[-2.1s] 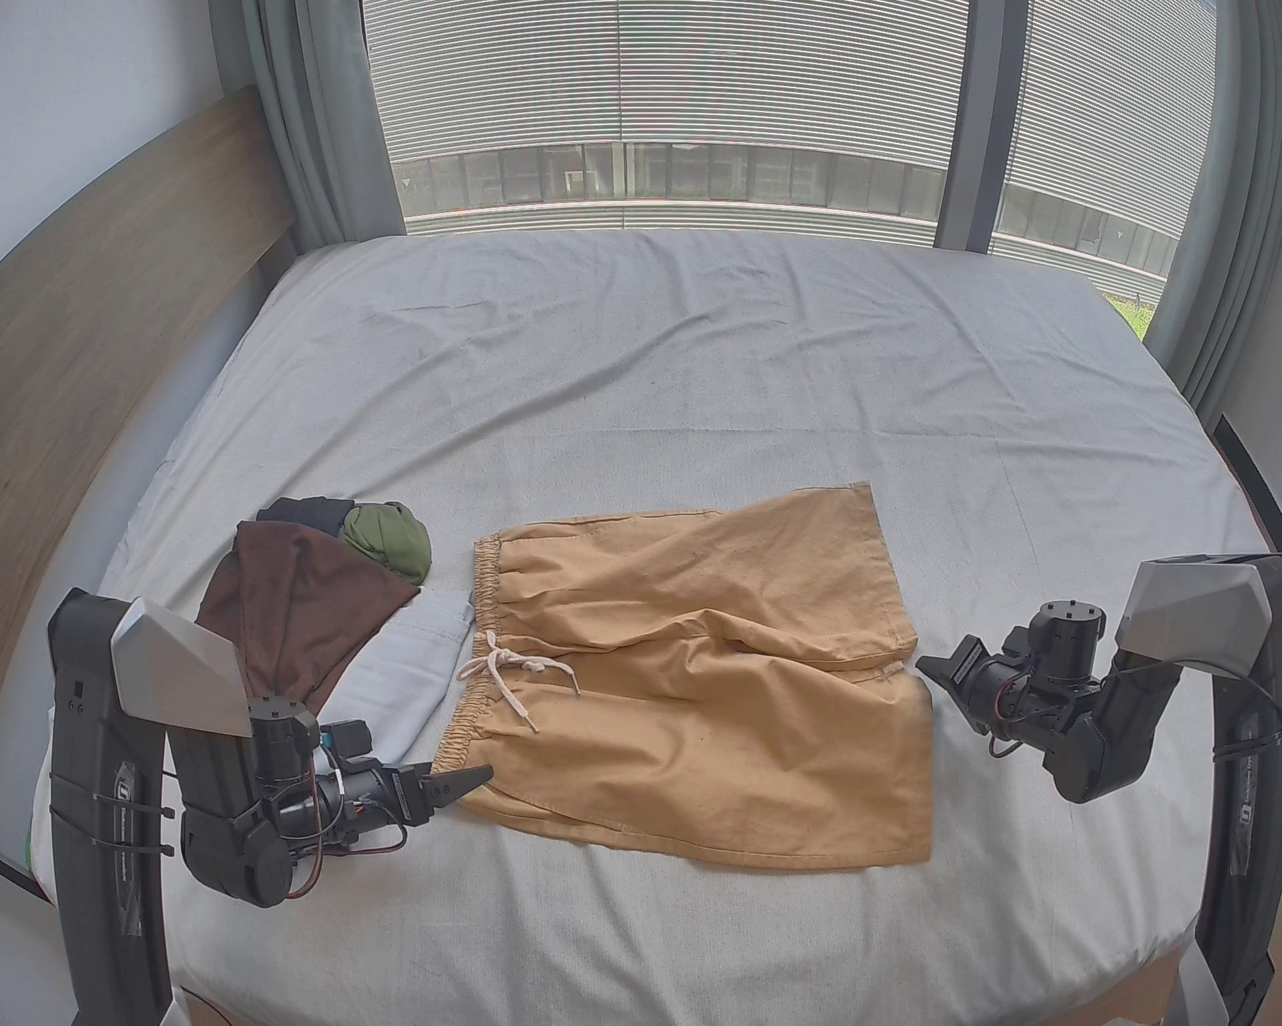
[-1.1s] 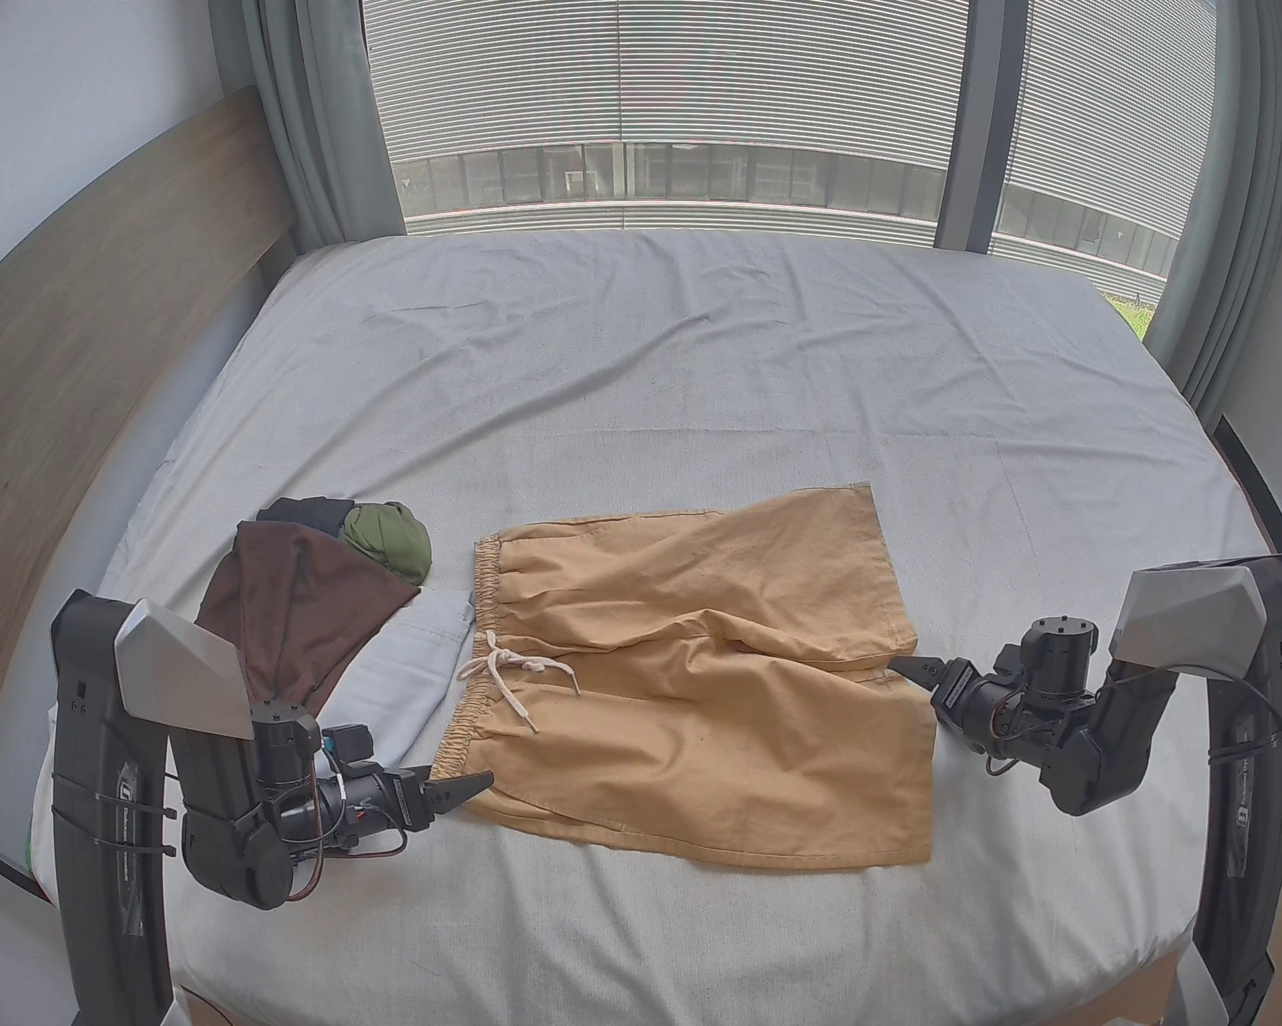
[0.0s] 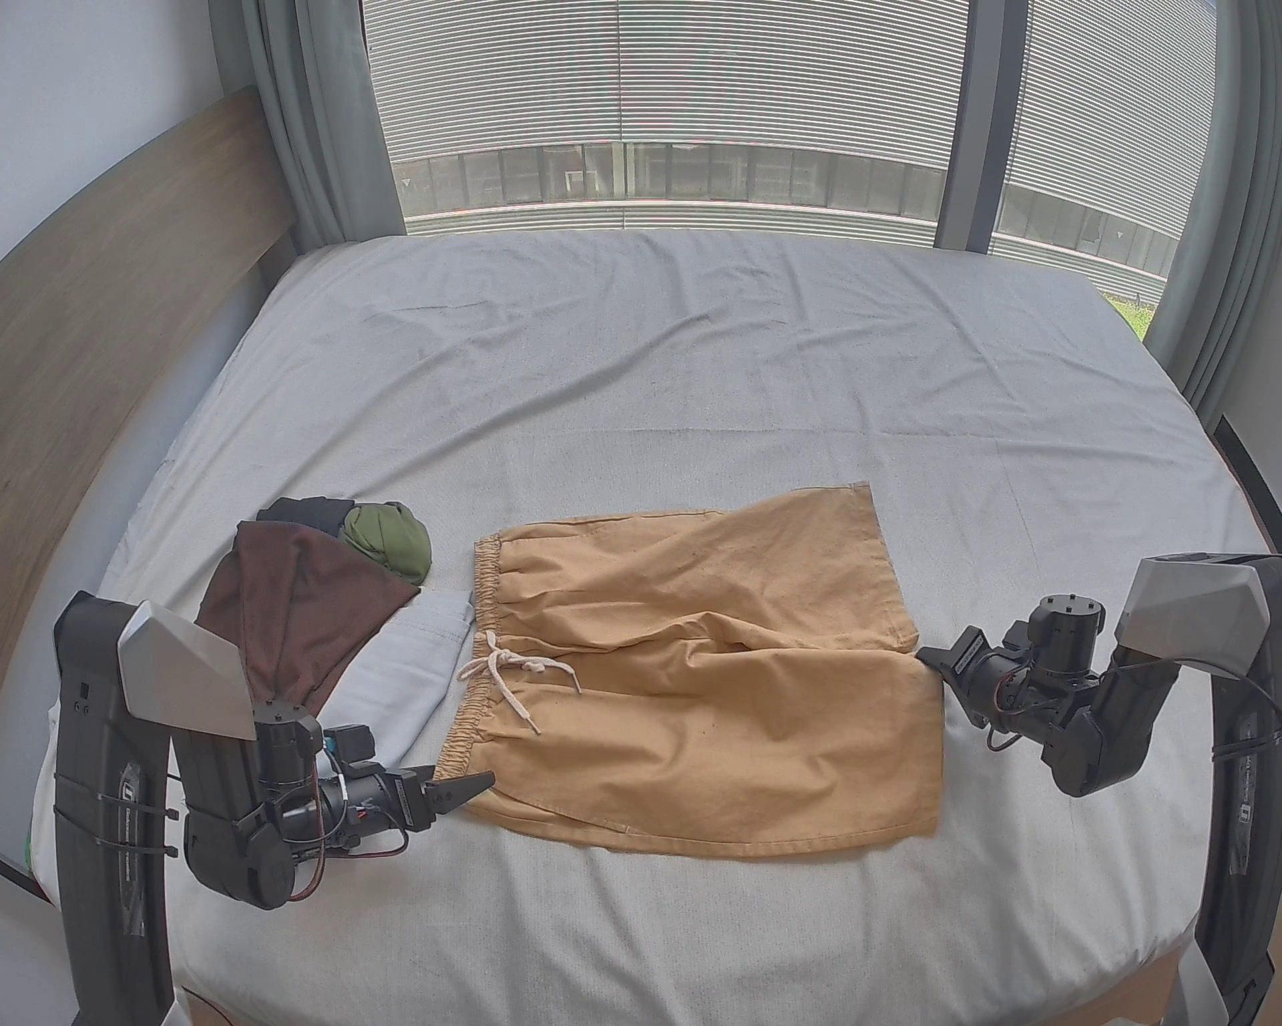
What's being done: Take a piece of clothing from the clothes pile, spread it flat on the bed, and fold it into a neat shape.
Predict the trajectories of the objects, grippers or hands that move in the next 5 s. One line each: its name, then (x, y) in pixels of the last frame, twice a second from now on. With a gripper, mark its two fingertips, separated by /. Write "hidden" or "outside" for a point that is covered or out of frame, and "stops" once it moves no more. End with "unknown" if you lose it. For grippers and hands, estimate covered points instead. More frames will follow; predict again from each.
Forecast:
tan drawstring shorts: (705, 679) (705, 679) (705, 679) (705, 679) (705, 679) (705, 679) (705, 679) (705, 685) (703, 699) stops
robot's left gripper: (435, 770)/(490, 777) (438, 773)/(493, 780) (435, 772)/(490, 778) (452, 771)/(475, 773) (461, 773)/(465, 773) (461, 771)/(466, 772) (461, 771)/(466, 771) (459, 774)/(464, 774) (446, 802)/(450, 802) (444, 846)/(448, 847) (452, 827)/(456, 829)
robot's right gripper: (923, 648)/(924, 650) (922, 644)/(927, 650) (930, 583)/(966, 631) (905, 589)/(947, 632) (899, 727)/(963, 728) (889, 821)/(953, 814) (885, 822)/(926, 822) (907, 819)/(911, 819) (917, 856)/(921, 856) (921, 874)/(925, 873) (918, 818)/(922, 817)

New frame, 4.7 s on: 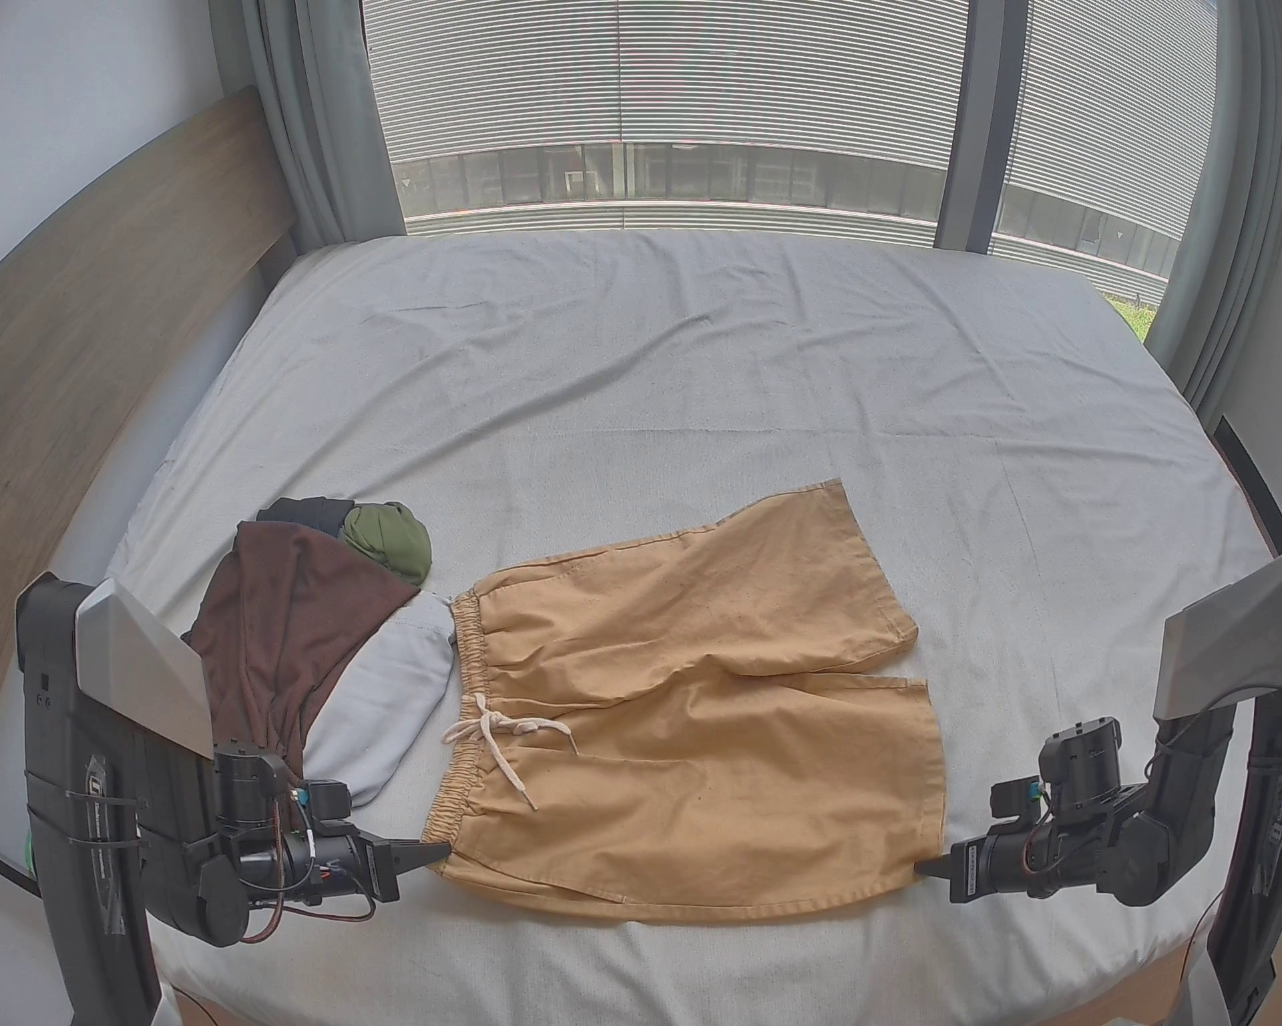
tan drawstring shorts: (701, 719) (699, 698) (700, 669) (701, 639) (701, 624) (701, 612) (702, 603) (704, 591) stops
robot's left gripper: (443, 847)/(447, 848) (456, 793)/(460, 794) (451, 714)/(455, 715) (456, 680)/(461, 680) (457, 646)/(462, 645) (454, 630)/(458, 630) (448, 606)/(452, 605) (446, 598)/(451, 596) (444, 580)/(448, 578) (444, 590)/(448, 588) (447, 599)/(451, 597)
robot's right gripper: (919, 862)/(923, 861) (922, 790)/(926, 789) (927, 706)/(930, 706) (931, 628)/(935, 628) (934, 579)/(937, 579) (924, 541)/(928, 542) (916, 493)/(919, 494) (909, 450)/(913, 451) (898, 447)/(901, 449) (887, 429)/(891, 431) (872, 446)/(875, 447)

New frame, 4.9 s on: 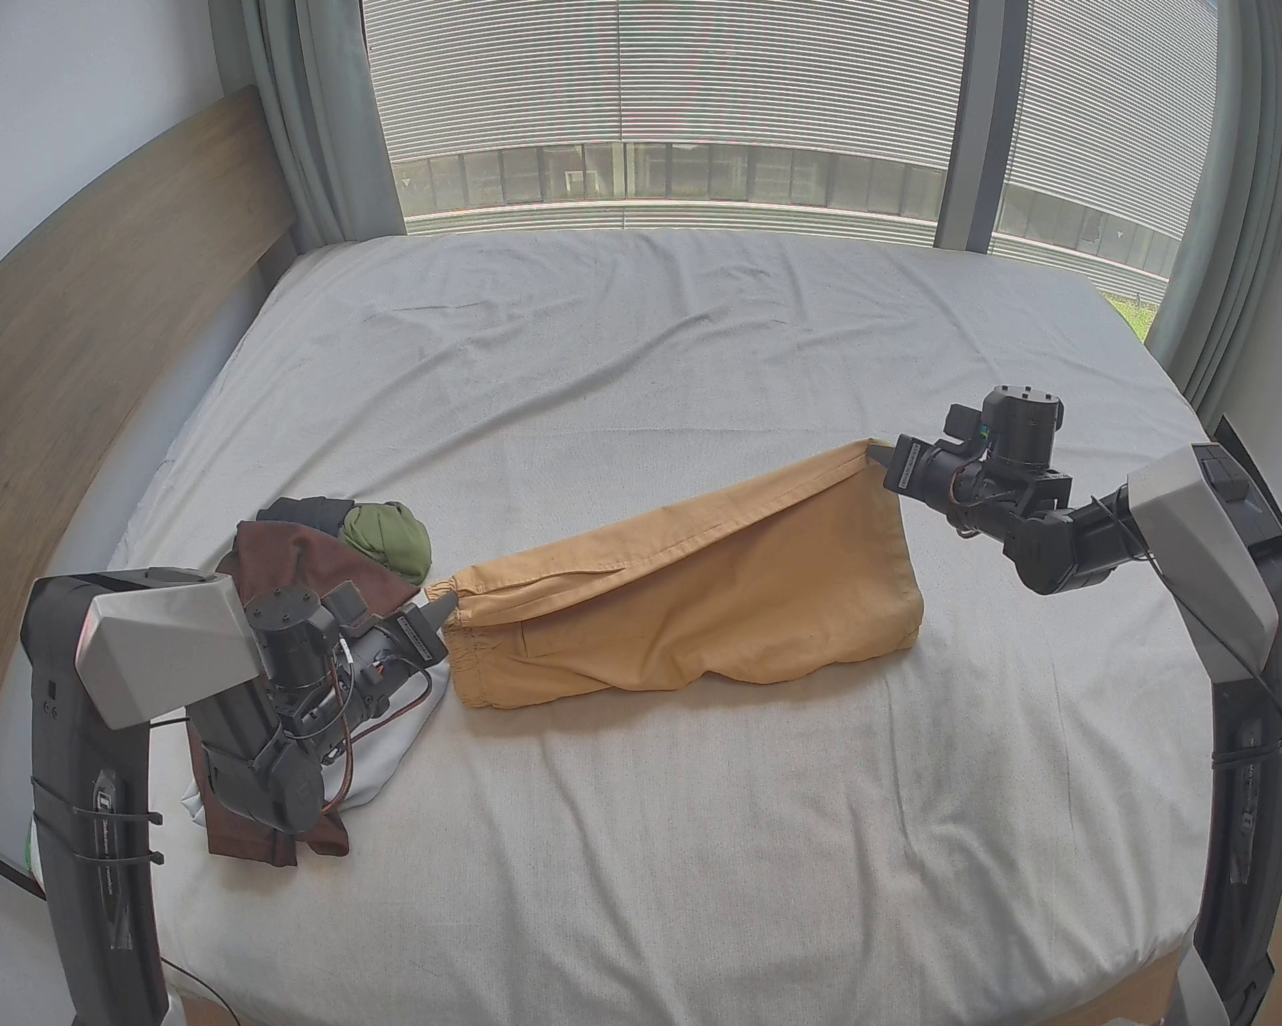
robot's left gripper: (445, 597)/(450, 595) (448, 601)/(452, 599) (430, 611)/(470, 591) (411, 598)/(467, 568) (419, 593)/(475, 561) (438, 585)/(498, 555) (447, 598)/(511, 576) stops
robot's right gripper: (875, 444)/(878, 446) (864, 451)/(867, 452) (853, 454)/(863, 456) (831, 435)/(894, 452) (805, 497)/(874, 509) (795, 553)/(865, 560) (796, 651)/(866, 652) (786, 672)/(853, 678) (766, 656)/(832, 666) (740, 636)/(806, 647) (735, 622)/(802, 638)

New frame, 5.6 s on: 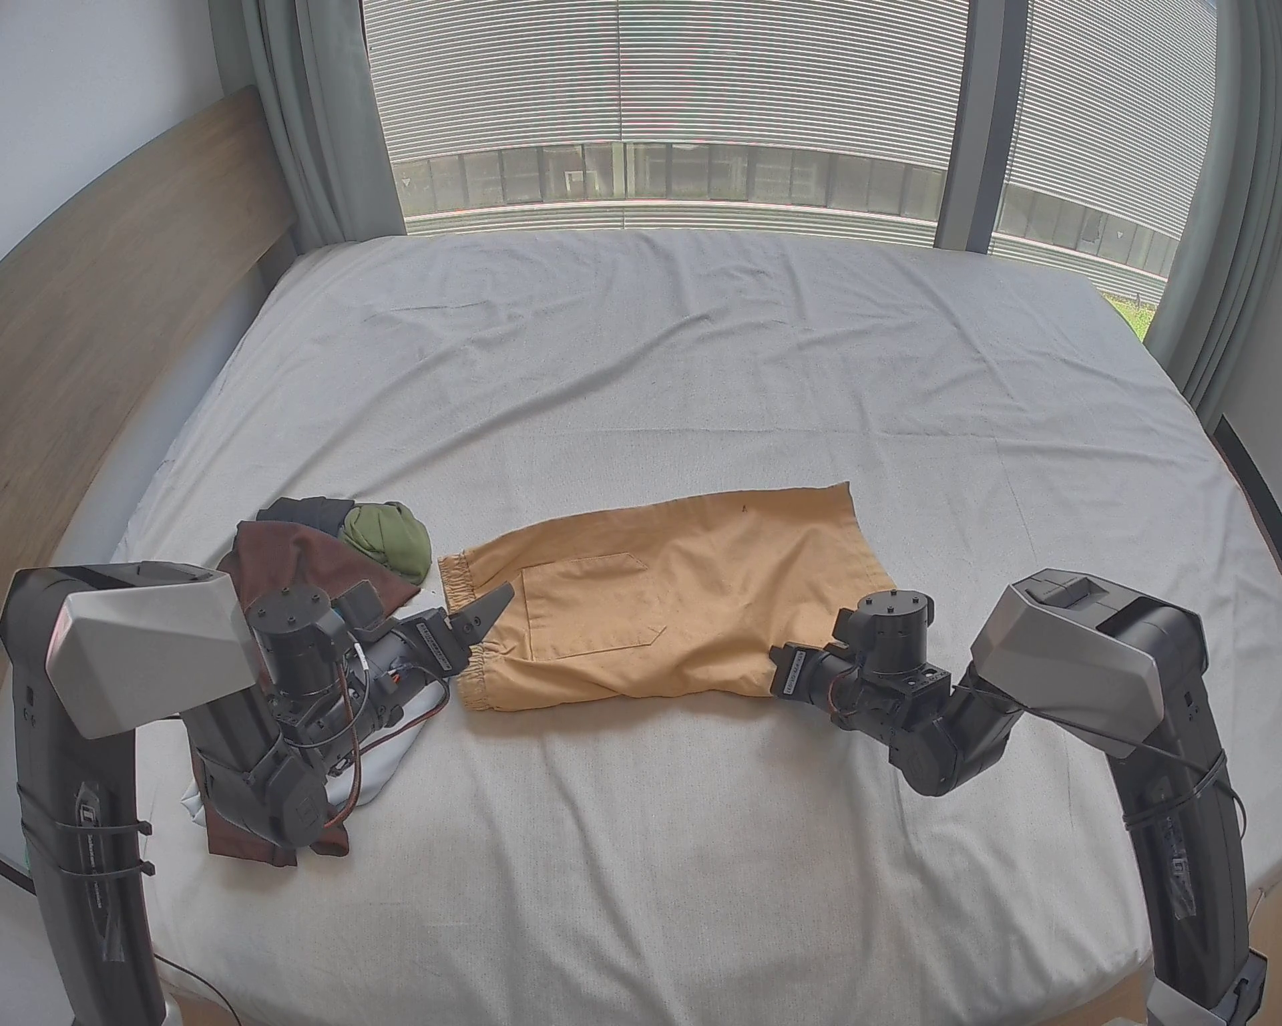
tan drawstring shorts: (685, 599) (709, 623) (741, 681) (768, 729) (774, 738) stops
robot's left gripper: (442, 609)/(506, 588) (442, 610)/(506, 589) (441, 608)/(505, 587) (440, 605)/(504, 583) (440, 605)/(504, 583) (446, 612)/(510, 591) (475, 661)/(540, 645) (502, 729)/(564, 712) (525, 769)/(591, 754) (543, 785)/(611, 774) (563, 795)/(632, 786)
robot's right gripper: (775, 644)/(780, 645) (809, 673)/(814, 673) (847, 746)/(852, 745) (890, 805)/(895, 804) (890, 813)/(904, 812) (838, 891)/(918, 870) (752, 854)/(831, 820) (779, 750)/(852, 732) (796, 732)/(867, 718) (795, 724)/(867, 710) (795, 717)/(866, 704)

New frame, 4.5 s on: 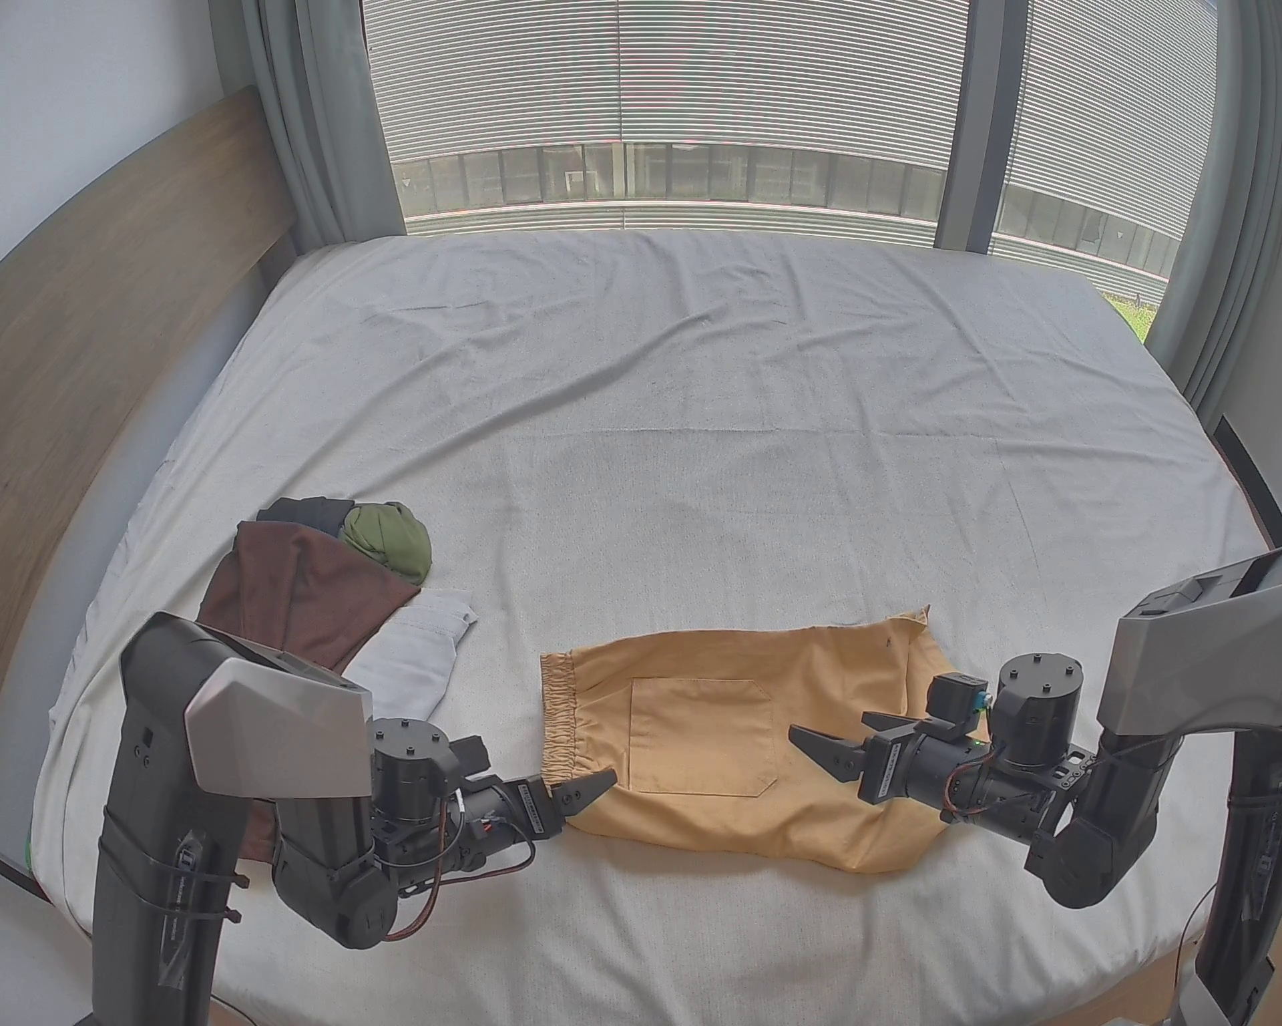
tan drawstring shorts: (777, 743) (777, 743) (777, 743) (777, 743) (777, 743) (777, 743) (777, 743) (761, 736) (716, 728) (673, 731) (671, 731)
robot's left gripper: (543, 785)/(611, 774) (563, 795)/(632, 786) (567, 810)/(639, 803) (566, 820)/(640, 813) (577, 796)/(651, 788) (565, 768)/(637, 755) (575, 760)/(633, 750) (568, 724)/(576, 722) (498, 716)/(506, 714) (434, 716)/(442, 714) (415, 707)/(422, 705)

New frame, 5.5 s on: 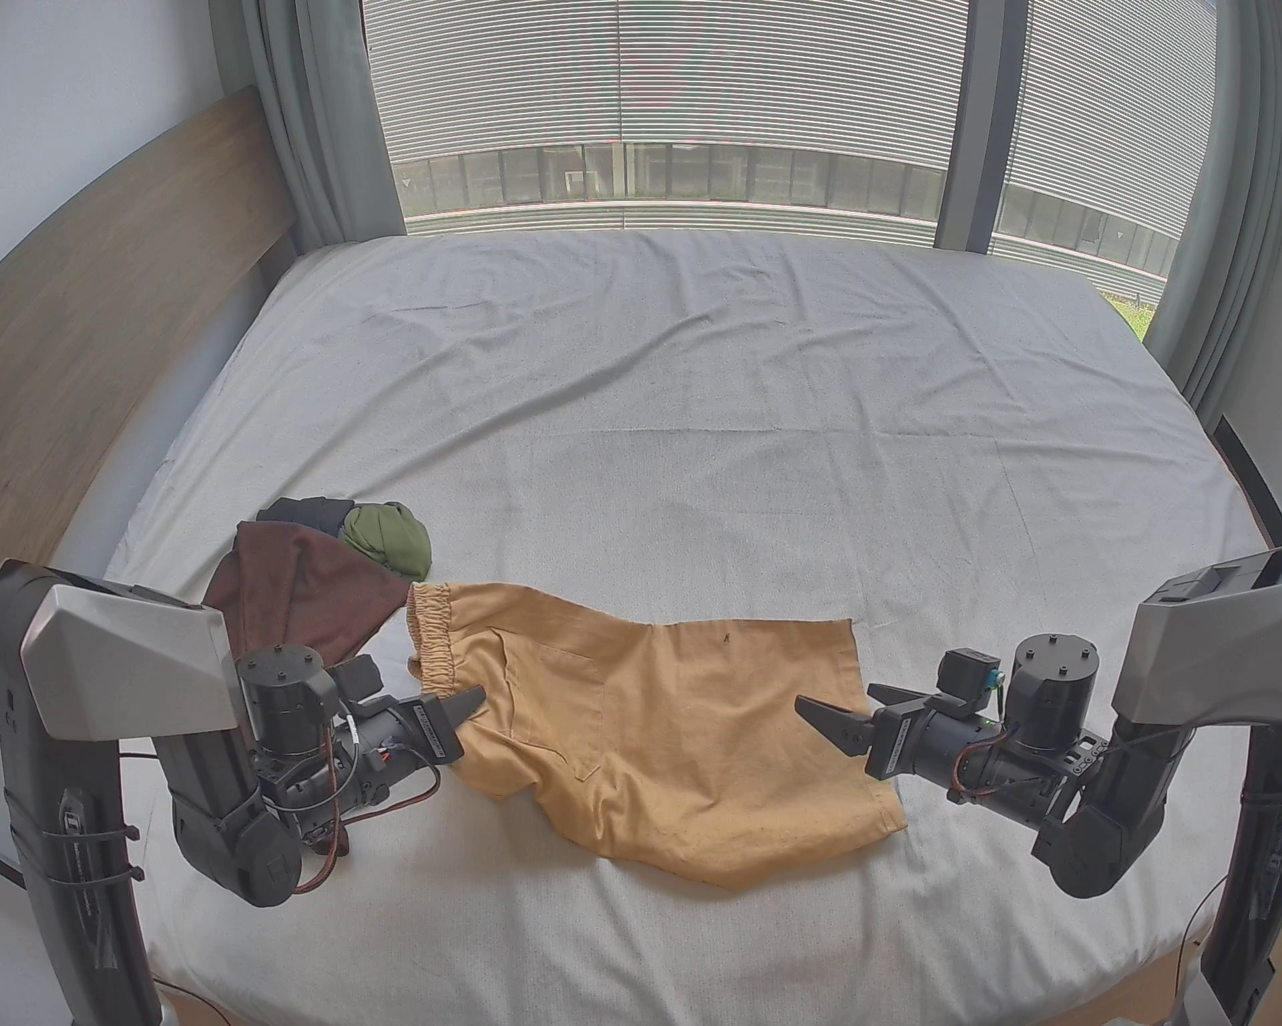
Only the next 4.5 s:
tan drawstring shorts: (669, 731) (695, 731) (721, 731) (740, 733) (754, 737) (761, 750) stops
robot's left gripper: (472, 692)/(480, 690) (540, 684)/(549, 683) (610, 675)/(618, 674) (683, 668)/(692, 667) (735, 683)/(745, 683) (737, 704)/(768, 703) (698, 709)/(781, 705) (587, 680)/(664, 670) (450, 646)/(522, 648) (432, 697)/(507, 726)
robot's right gripper: (802, 695)/(872, 683) (832, 650)/(900, 647) (862, 614)/(927, 617) (903, 571)/(964, 583) (921, 556)/(980, 571) (924, 551)/(983, 568) (922, 556)/(980, 572) (900, 586)/(961, 598) (868, 653)/(932, 656) (858, 749)/(924, 735)

